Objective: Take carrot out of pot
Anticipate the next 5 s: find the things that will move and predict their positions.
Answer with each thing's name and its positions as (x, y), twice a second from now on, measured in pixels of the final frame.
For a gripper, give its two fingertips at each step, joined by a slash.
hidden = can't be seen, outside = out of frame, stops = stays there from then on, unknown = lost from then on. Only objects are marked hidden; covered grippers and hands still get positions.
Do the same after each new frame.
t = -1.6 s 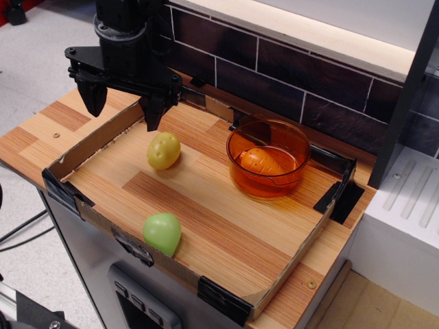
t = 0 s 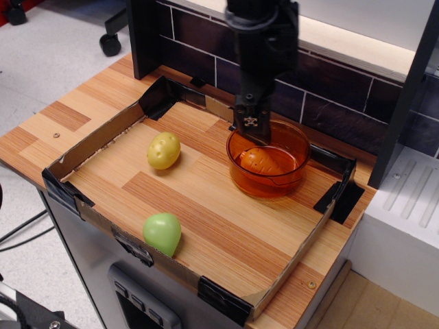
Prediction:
orange toy carrot: (261, 163) (261, 163) (261, 163) (261, 162) (258, 161) (257, 159) (258, 158) (259, 149) (252, 135) (229, 166) (227, 219)
black robot gripper: (269, 110)/(255, 144) (272, 120)/(256, 153) (275, 131)/(257, 163) (279, 138)/(260, 170) (282, 147)/(262, 177) (280, 154)/(263, 180) (278, 158)/(266, 179) (278, 153)/(268, 171) (270, 142)/(260, 158) (246, 175)/(234, 192) (240, 235)/(228, 252)

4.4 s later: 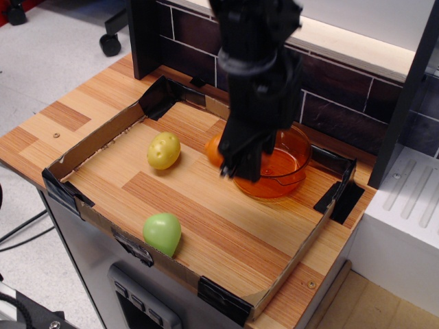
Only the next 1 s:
orange toy carrot: (229, 156) (227, 209) (229, 241)
black robot gripper: (248, 163)/(235, 180) (241, 223)/(230, 240) (243, 256)/(233, 273)

